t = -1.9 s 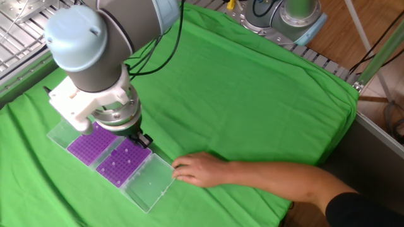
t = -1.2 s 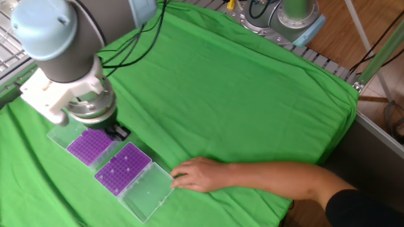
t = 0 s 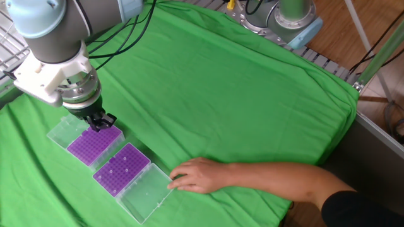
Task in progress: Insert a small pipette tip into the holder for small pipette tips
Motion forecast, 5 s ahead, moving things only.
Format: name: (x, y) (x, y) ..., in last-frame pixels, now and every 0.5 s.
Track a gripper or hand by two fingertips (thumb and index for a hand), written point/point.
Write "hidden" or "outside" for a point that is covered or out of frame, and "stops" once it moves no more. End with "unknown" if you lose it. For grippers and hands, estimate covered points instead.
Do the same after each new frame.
human hand: (178, 188)/(167, 187) (178, 188)/(168, 187) (178, 188)/(169, 187) (178, 188)/(169, 187) (178, 188)/(169, 187) (178, 188)/(169, 187) (178, 188)/(169, 187) (177, 189)/(170, 186) (176, 188)/(173, 183) stops
gripper: (99, 128)/(98, 128) (99, 128)/(98, 128) (99, 128)/(98, 127) (99, 126)/(99, 126) (99, 126)/(99, 125) (100, 126)/(99, 126) (101, 127)/(99, 126) (105, 129)/(99, 127) (107, 131)/(101, 128) (114, 138)/(108, 135) (120, 152)/(114, 148)

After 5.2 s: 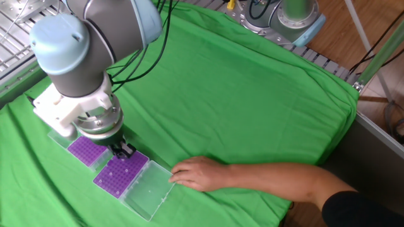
gripper: (123, 156)/(117, 152) (124, 159)/(118, 155) (124, 161)/(118, 156) (124, 161)/(118, 157) (124, 162)/(119, 157) (125, 162)/(119, 158) (124, 163)/(119, 159) (124, 164)/(120, 160) (122, 163)/(121, 162) (122, 158)/(121, 158) (122, 155)/(122, 155)

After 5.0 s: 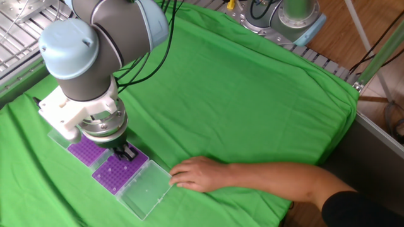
gripper: (122, 156)/(122, 156) (121, 151)/(120, 150) (115, 143)/(115, 143) (106, 131)/(106, 131) (103, 128)/(103, 128) (101, 128)/(101, 128) (100, 129)/(100, 129) stops

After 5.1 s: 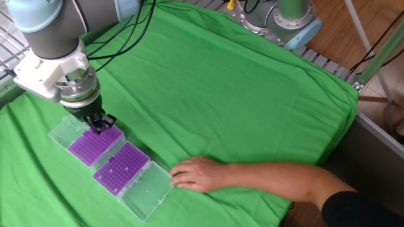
gripper: (100, 131)/(99, 131) (100, 132)/(100, 132) (101, 132)/(100, 132) (103, 133)/(100, 131) (109, 131)/(103, 128) (111, 130)/(104, 127) (116, 134)/(108, 130) (121, 150)/(114, 145) (124, 165)/(117, 159) (127, 171)/(121, 164) (127, 173)/(121, 166)

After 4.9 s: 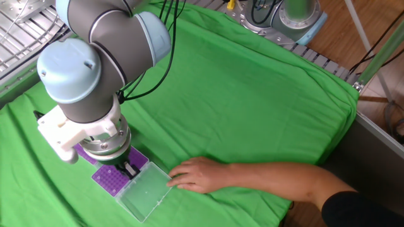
purple tip holder with clear lid: (133, 182) (133, 182) (133, 182) (133, 182) (133, 182) (133, 180) (134, 177) (134, 179) (128, 183) (121, 187) (114, 192)
human hand: (177, 187)/(167, 185) (177, 187)/(167, 185) (177, 187)/(168, 185) (177, 187)/(168, 185) (177, 187)/(168, 185) (177, 187)/(169, 185) (178, 188)/(168, 185) (179, 194)/(167, 191) (168, 178)/(157, 172) (155, 158)/(146, 149) (142, 138)/(134, 125)
gripper: (127, 172)/(121, 166) (127, 173)/(122, 167) (128, 174)/(123, 168) (129, 173)/(124, 168) (129, 172)/(126, 169) (128, 168)/(127, 168) (128, 162)/(128, 161) (124, 152)/(124, 152) (114, 139)/(114, 139) (107, 131)/(107, 131) (106, 130)/(105, 130)

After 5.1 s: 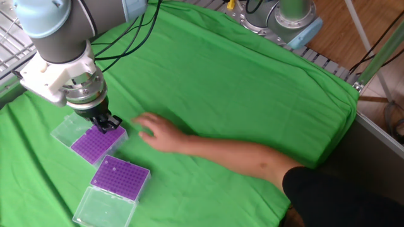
purple tip holder with clear lid: (90, 140) (90, 140) (90, 140) (90, 140) (90, 140) (90, 140) (69, 157) (66, 162) stops
small clear pipette tip: hidden hidden hidden hidden hidden (104, 131) (84, 153) (81, 157) hidden hidden hidden
small clear pipette tip: hidden hidden hidden hidden hidden (105, 133) (86, 155) (83, 160) hidden hidden hidden
human hand: (139, 134)/(132, 120) (136, 146)/(123, 128) (136, 148)/(122, 131) (136, 148)/(122, 132) (136, 148)/(122, 132) (136, 139)/(123, 125) (120, 144)/(90, 137) (134, 146)/(122, 136) (155, 163)/(144, 155) (177, 181)/(166, 175) (177, 181)/(166, 175)
gripper: (105, 130)/(105, 130) (105, 130)/(105, 130) (105, 131)/(105, 130) (106, 132)/(105, 131) (111, 133)/(104, 130) (114, 134)/(107, 130) (120, 143)/(114, 139) (122, 158)/(115, 153) (118, 167)/(112, 162) (117, 170)/(111, 165) (117, 172)/(112, 167)

